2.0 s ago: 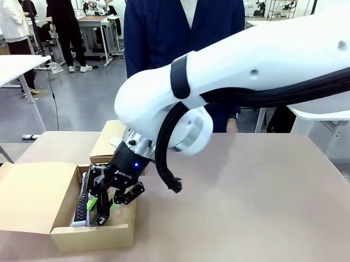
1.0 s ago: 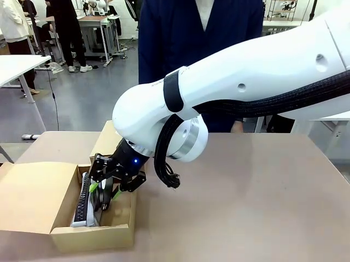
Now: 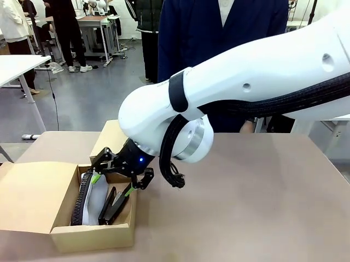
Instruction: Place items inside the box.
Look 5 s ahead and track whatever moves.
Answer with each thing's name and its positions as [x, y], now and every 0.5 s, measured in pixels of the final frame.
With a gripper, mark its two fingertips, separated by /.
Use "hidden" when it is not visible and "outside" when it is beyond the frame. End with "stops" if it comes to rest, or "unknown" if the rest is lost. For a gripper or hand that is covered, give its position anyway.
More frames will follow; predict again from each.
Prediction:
robot's left gripper: outside outside outside outside outside outside outside outside outside outside outside/[0, 124]
robot's right gripper: [125, 193]/[96, 181] [203, 168]/[176, 144] [295, 163]/[286, 129] [340, 205]/[348, 174] [334, 194]/[339, 163] stops

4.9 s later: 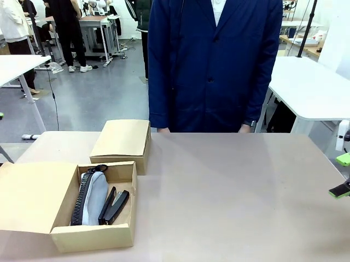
hinged cardboard box lid: [33, 196] [33, 196] [33, 196] [37, 193] [49, 185] [60, 176] [95, 184] [100, 195] [100, 195] [99, 193] [99, 191]
robot's left gripper: outside/[0, 118] outside outside [5, 202]/[18, 180] [19, 176]/[30, 156] [37, 165]/[51, 141] [82, 176]/[98, 153] [97, 204]/[114, 181] [95, 203]/[113, 180] [64, 154]/[78, 140] [50, 148]/[56, 159]

